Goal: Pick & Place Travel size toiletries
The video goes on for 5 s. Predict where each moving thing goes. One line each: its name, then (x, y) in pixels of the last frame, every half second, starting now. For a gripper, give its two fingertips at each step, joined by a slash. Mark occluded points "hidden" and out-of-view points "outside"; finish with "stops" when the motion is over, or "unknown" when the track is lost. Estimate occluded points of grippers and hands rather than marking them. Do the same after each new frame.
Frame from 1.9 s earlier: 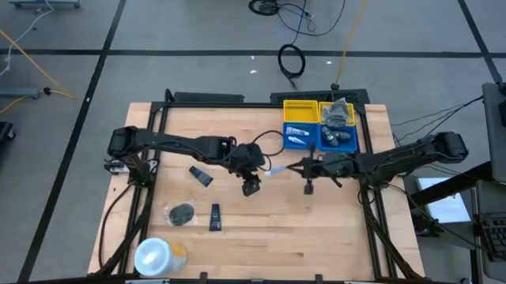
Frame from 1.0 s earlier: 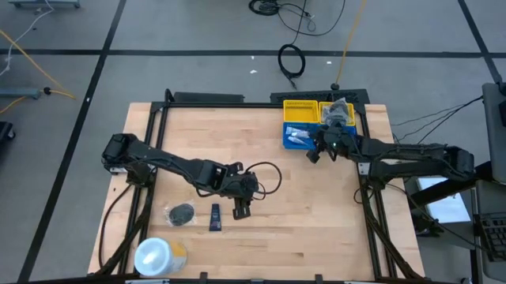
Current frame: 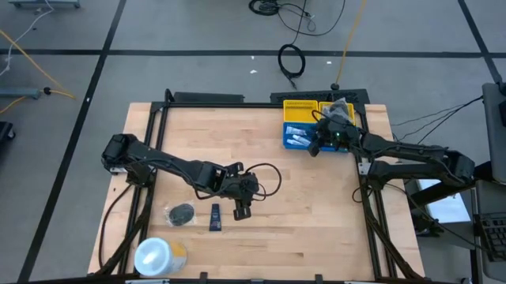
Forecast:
robot's left gripper: (252, 188)/(254, 199) (231, 173)/(235, 183) (197, 160)/(196, 170) (192, 164)/(190, 174) (193, 167)/(190, 176) (196, 171)/(192, 179) (194, 173)/(192, 180) (199, 176)/(198, 181) (221, 160)/(221, 165) (243, 145)/(244, 150) (247, 138)/(249, 143)
robot's right gripper: (306, 131)/(309, 127) (298, 139)/(301, 132) (292, 147)/(294, 140) (291, 147)/(294, 140) (291, 147)/(294, 140) (291, 147)/(294, 140) (291, 147)/(294, 140) (291, 147)/(294, 140) (291, 147)/(294, 140) (287, 143)/(289, 138) (278, 143)/(279, 138)

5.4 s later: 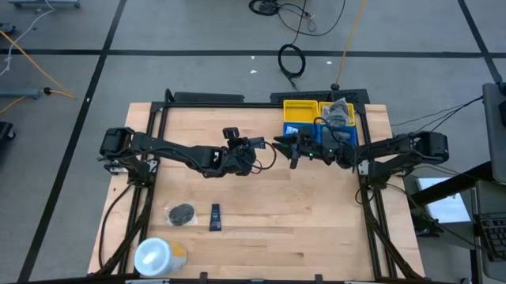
dark navy tube: (254, 143) (254, 143) (254, 142) (254, 143) (267, 133) (284, 119) (299, 108) (302, 110) (305, 111) stops
robot's left gripper: (248, 139)/(249, 144) (247, 138)/(249, 143) (247, 138)/(248, 143) (248, 138)/(250, 146) (236, 127)/(241, 139) (227, 130)/(233, 141) (228, 132)/(234, 144) (231, 133)/(237, 145) (233, 135)/(239, 147) (234, 139)/(240, 151) (231, 165)/(236, 177)
robot's right gripper: (272, 142)/(274, 138) (261, 144)/(263, 140) (262, 143)/(262, 143) (261, 145)/(261, 144) (264, 140)/(264, 140) (284, 121)/(284, 121) (305, 110)/(305, 110) (306, 109)/(306, 109) (302, 108)/(304, 107) (299, 106)/(302, 104) (287, 120)/(289, 118)

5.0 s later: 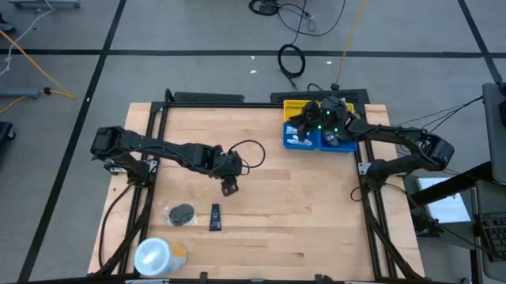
dark navy tube: (215, 218) (215, 218) (215, 218) (215, 218) (216, 216) (219, 211) (223, 203) (234, 178) (246, 153) (255, 133) (255, 133)
robot's left gripper: (231, 165)/(236, 177) (219, 194)/(228, 202) (209, 204)/(221, 208) (209, 203)/(221, 207) (209, 205)/(219, 208) (212, 203)/(218, 205) (229, 189)/(233, 192) (256, 151)/(259, 155) (264, 131)/(268, 136) (257, 120)/(261, 124) (256, 119)/(261, 124)
robot's right gripper: (287, 120)/(289, 118) (280, 135)/(281, 132) (279, 136)/(280, 133) (279, 136)/(280, 132) (279, 136)/(280, 132) (279, 136)/(280, 132) (278, 138)/(279, 134) (275, 144)/(276, 140) (270, 153)/(270, 149) (269, 145)/(271, 140) (268, 146)/(270, 141)

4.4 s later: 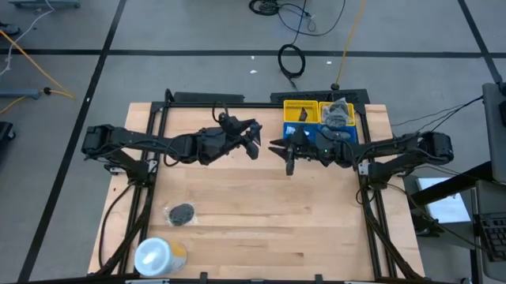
dark navy tube: (255, 133) (255, 133) (255, 133) (255, 133) (255, 134) (255, 135) (256, 133) (277, 117) (296, 110) (308, 108) (309, 110)
robot's left gripper: (257, 121)/(262, 125) (256, 120)/(261, 124) (256, 120)/(261, 124) (256, 120)/(261, 125) (258, 123)/(262, 127) (258, 123)/(263, 127) (256, 119)/(264, 128) (243, 127)/(250, 137) (233, 140)/(239, 149) (230, 142)/(236, 151) (229, 147)/(235, 156)
robot's right gripper: (269, 146)/(270, 142) (270, 144)/(271, 140) (258, 147)/(260, 142) (257, 144)/(259, 140) (256, 145)/(258, 140) (257, 143)/(257, 143) (259, 139)/(259, 139) (283, 124)/(283, 124) (306, 113)/(306, 113) (310, 111)/(310, 111) (311, 112)/(311, 111)

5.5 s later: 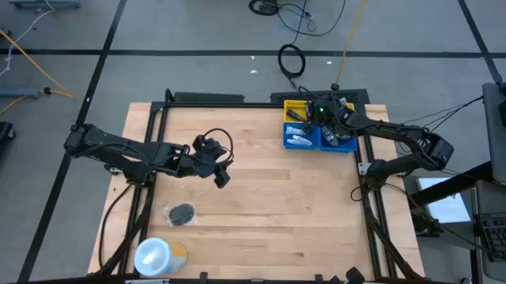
dark oval pad in clear wrapper: (181, 214) (181, 214) (181, 214) (181, 214) (181, 214) (181, 214) (178, 214) hidden hidden (245, 181) (263, 181)
robot's left gripper: (228, 152)/(234, 160) (213, 178)/(217, 187) (196, 196)/(200, 205) (183, 205)/(188, 214) (186, 212)/(190, 221) (182, 216)/(185, 225) (182, 217)/(183, 220) (184, 211)/(184, 211) (217, 188)/(217, 188) (245, 186)/(245, 186) (257, 186)/(257, 186)
robot's right gripper: (310, 111)/(311, 110) (295, 119)/(296, 117) (289, 124)/(291, 122) (287, 126)/(288, 124) (287, 126)/(288, 124) (287, 126)/(288, 124) (288, 128)/(289, 126) (287, 126)/(288, 124) (287, 126)/(288, 124) (276, 136)/(276, 134) (275, 158)/(273, 154)

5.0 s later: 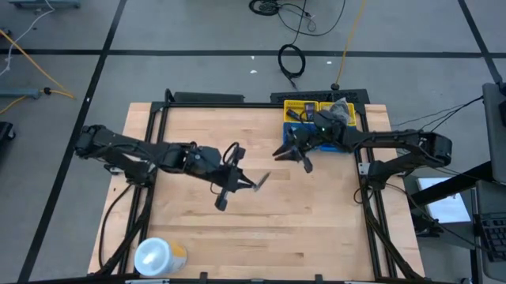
dark oval pad in clear wrapper: (263, 181) (265, 179) (273, 177) (275, 174) (278, 172) (306, 143) (334, 115) (334, 113) (334, 112) hidden hidden
robot's left gripper: (257, 186)/(257, 186) (259, 185)/(259, 185) (267, 182)/(267, 182) (272, 174)/(272, 175) (270, 162)/(269, 169) (256, 159)/(256, 169) stops
robot's right gripper: (275, 158)/(273, 154) (279, 171)/(273, 163) (281, 180)/(273, 170) (277, 177)/(276, 176) (276, 176)/(275, 175) (287, 151)/(287, 150) (319, 119)/(320, 119) (334, 112)/(335, 111) (338, 113)/(339, 113) (335, 111)/(337, 109) (334, 114)/(340, 108)

